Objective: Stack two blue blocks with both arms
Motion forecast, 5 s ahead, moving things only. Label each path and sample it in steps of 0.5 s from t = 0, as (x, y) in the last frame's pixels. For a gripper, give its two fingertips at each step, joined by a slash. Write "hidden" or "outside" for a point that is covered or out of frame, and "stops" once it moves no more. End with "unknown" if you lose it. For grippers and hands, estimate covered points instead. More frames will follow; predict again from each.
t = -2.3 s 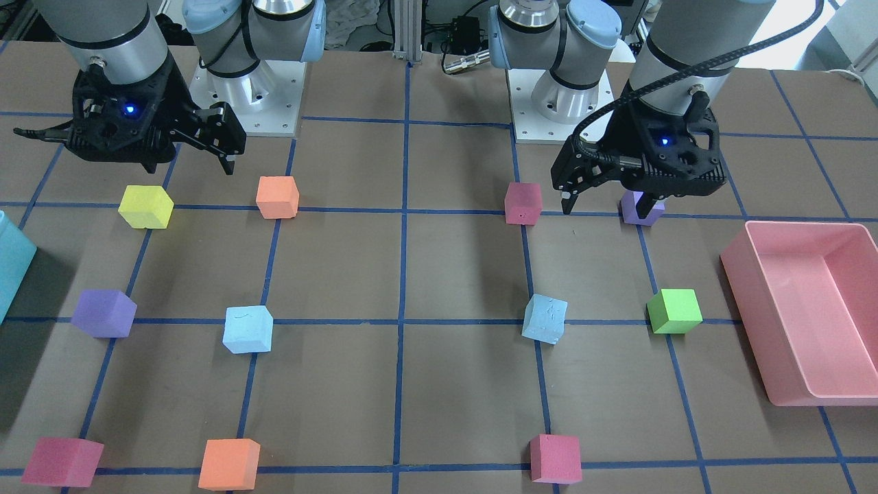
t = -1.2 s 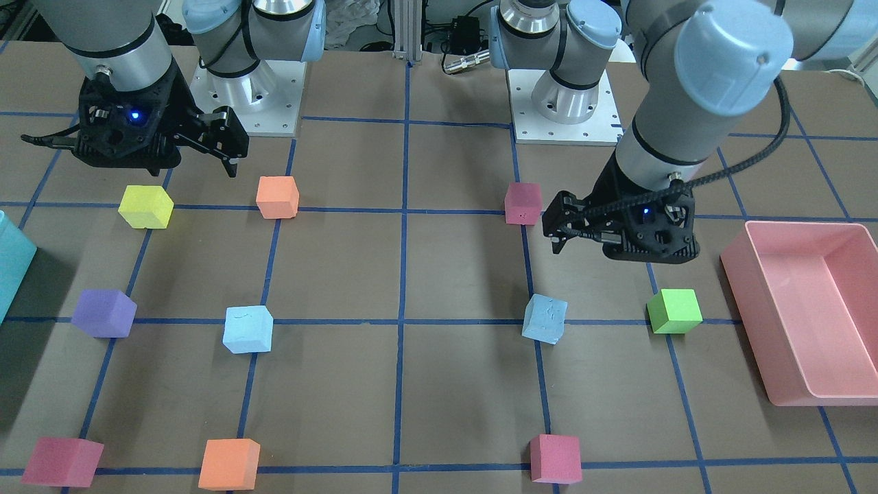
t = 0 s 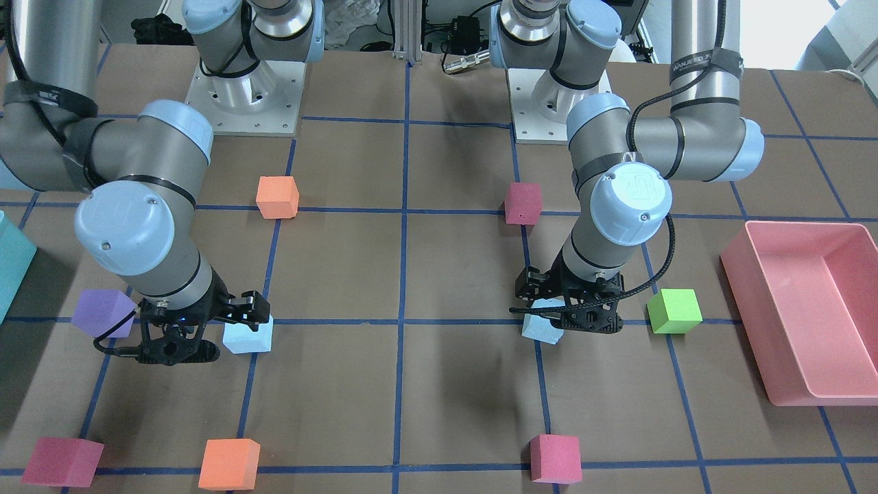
light blue block: (248, 329) (248, 329) (248, 329) (295, 374) (342, 419) (385, 459) (389, 457) stops
light blue block: (545, 318) (545, 318) (545, 318) (547, 324) (548, 331) (550, 337) (552, 348) (554, 360) (537, 381) (474, 407) (406, 434)
robot's left gripper: (583, 308)/(531, 303) (569, 316)/(519, 310) (561, 320)/(516, 313) (554, 327)/(525, 322) (560, 333)/(530, 328) (567, 344)/(536, 339) (573, 359)/(540, 354) (574, 368)/(540, 365) (561, 381)/(526, 380) (505, 406)/(469, 407) (439, 422)/(402, 424)
robot's right gripper: (254, 323)/(194, 325) (267, 330)/(213, 331) (263, 333)/(227, 334) (270, 362)/(235, 360) (341, 427)/(305, 423) (403, 457)/(368, 452) (412, 453)/(378, 449) (418, 439)/(361, 433) (374, 413)/(310, 404) (277, 337)/(209, 330) (229, 234)/(163, 229)

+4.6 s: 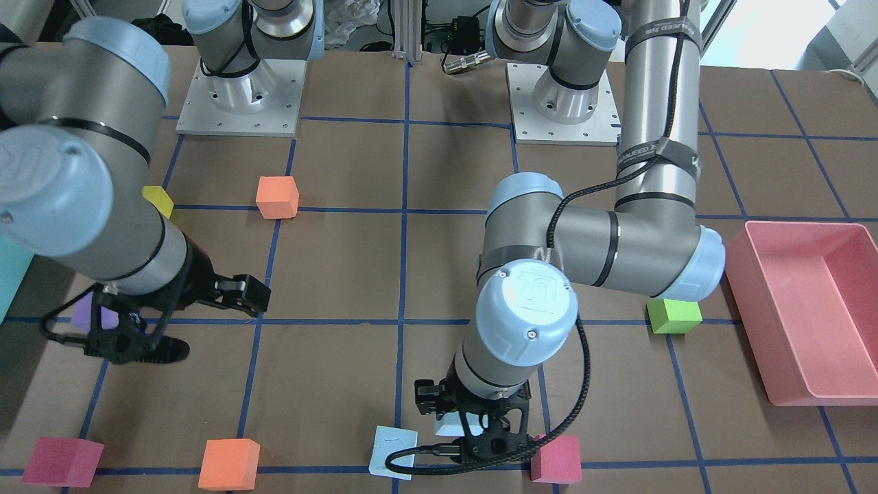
light blue block: (460, 413) (399, 437) (396, 438) stops
robot's left gripper: (486, 411)/(449, 413) (432, 425)/(395, 428) (414, 438)/(377, 442) (410, 445)/(373, 448) (412, 446)/(375, 450) (409, 445)/(373, 449) (409, 446)/(373, 449) (411, 446)/(375, 449) (413, 447)/(377, 450) (414, 446)/(378, 449) (421, 445)/(368, 450)
robot's right gripper: (258, 312)/(191, 305) (228, 217)/(162, 211) (229, 188)/(163, 180) (231, 183)/(165, 175) (246, 178)/(178, 173) stops

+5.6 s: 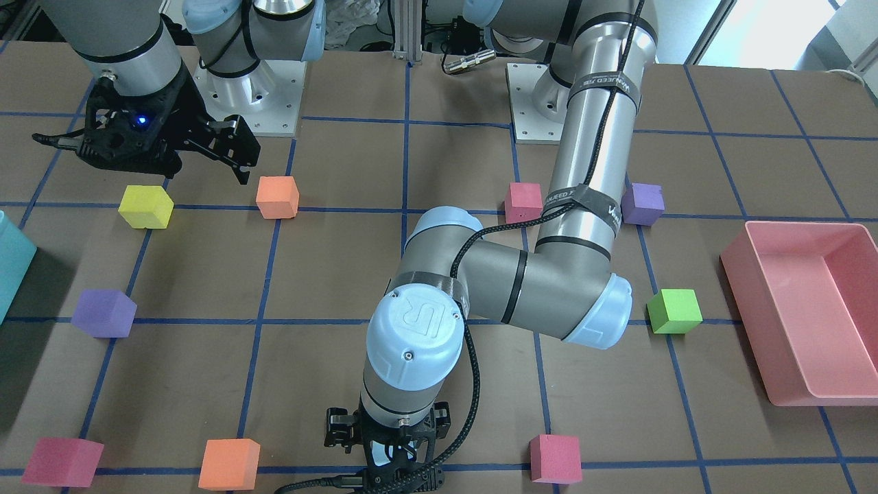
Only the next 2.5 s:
robot's left gripper: (426, 441)/(362, 447) (504, 418)/(436, 425) (616, 316)/(541, 312) (623, 216)/(551, 208) (614, 206)/(544, 200) (647, 197)/(579, 196)

